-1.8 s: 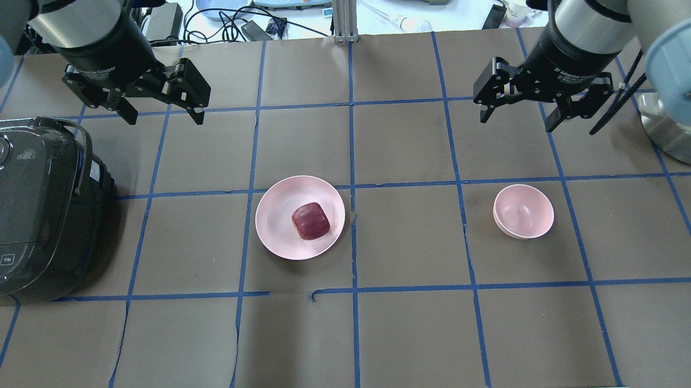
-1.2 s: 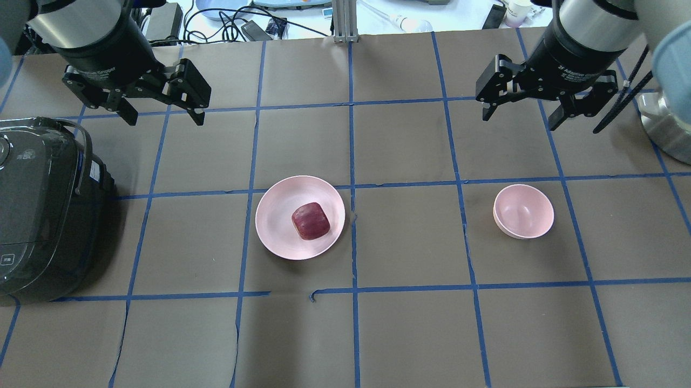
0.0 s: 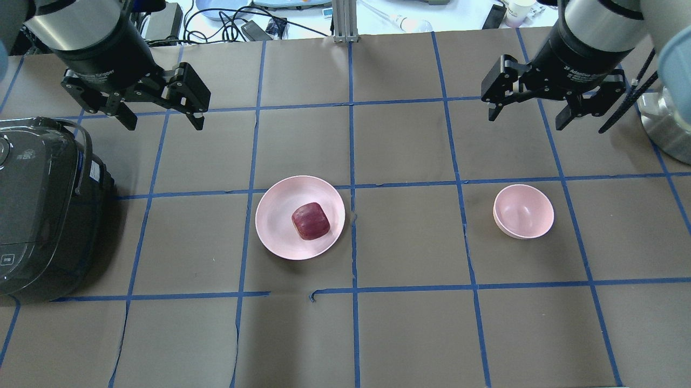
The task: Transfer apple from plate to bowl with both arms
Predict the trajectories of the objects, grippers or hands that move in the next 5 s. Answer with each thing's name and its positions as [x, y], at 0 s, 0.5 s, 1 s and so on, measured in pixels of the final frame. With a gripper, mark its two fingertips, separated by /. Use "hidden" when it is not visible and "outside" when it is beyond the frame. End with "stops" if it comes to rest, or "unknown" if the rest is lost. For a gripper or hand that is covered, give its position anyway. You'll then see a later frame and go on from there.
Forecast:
red apple: [311, 221] [311, 221] [311, 221] [311, 221] [311, 221] [311, 221] [315, 215] [313, 190] [298, 157] [297, 152] [299, 150]
small pink bowl: [524, 211] [524, 211] [524, 211] [524, 211] [524, 211] [524, 211] [524, 211] [524, 211] [524, 211] [508, 200] [483, 197]
robot's left gripper: [138, 126]/[200, 125] [145, 128]/[205, 126] [184, 130]/[241, 123] [267, 177]/[312, 163] [290, 221]/[327, 202] [294, 231]/[330, 213] [301, 224]/[328, 212] [300, 194]/[329, 185] [285, 159]/[316, 153] [282, 152]/[314, 147] [283, 151]/[314, 147]
robot's right gripper: [493, 114]/[554, 123] [493, 114]/[554, 124] [494, 115]/[554, 125] [514, 113]/[575, 123] [569, 132]/[627, 145] [577, 164]/[627, 177] [554, 197]/[599, 204] [532, 212]/[572, 217] [529, 211]/[564, 216] [538, 216]/[541, 216] [495, 201]/[497, 201]

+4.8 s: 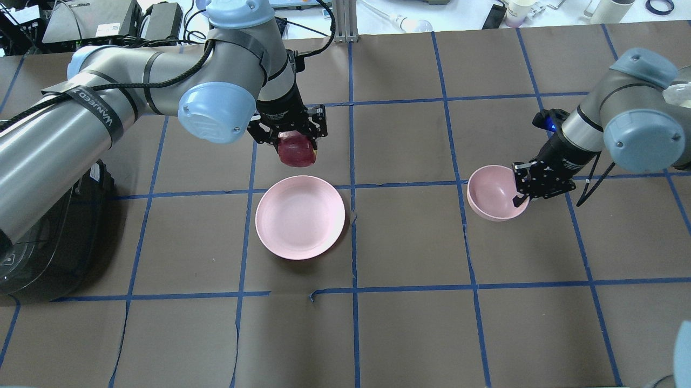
red apple: [296, 149] [305, 153] [315, 158] [343, 168] [375, 186] [408, 208] [415, 226] stops
small pink bowl: [498, 193] [453, 206] [410, 219] stops
robot's left gripper: [282, 151]/[314, 147] [285, 152]/[316, 149] [300, 161]/[332, 154] [326, 174]/[358, 165] [355, 184]/[387, 172] [390, 212]/[421, 200] [398, 231]/[428, 221] [399, 231]/[428, 222] [386, 204]/[423, 193] [359, 162]/[405, 154] [284, 135]/[339, 132]
robot's right gripper: [516, 203]/[518, 204] [449, 209]/[452, 209] [430, 230]/[432, 230] [422, 219]/[436, 222] [447, 182]/[488, 189] [508, 153]/[557, 158] [522, 141]/[575, 147] [523, 133]/[577, 138] [514, 117]/[569, 121] [512, 110]/[567, 113] [500, 105]/[557, 106]

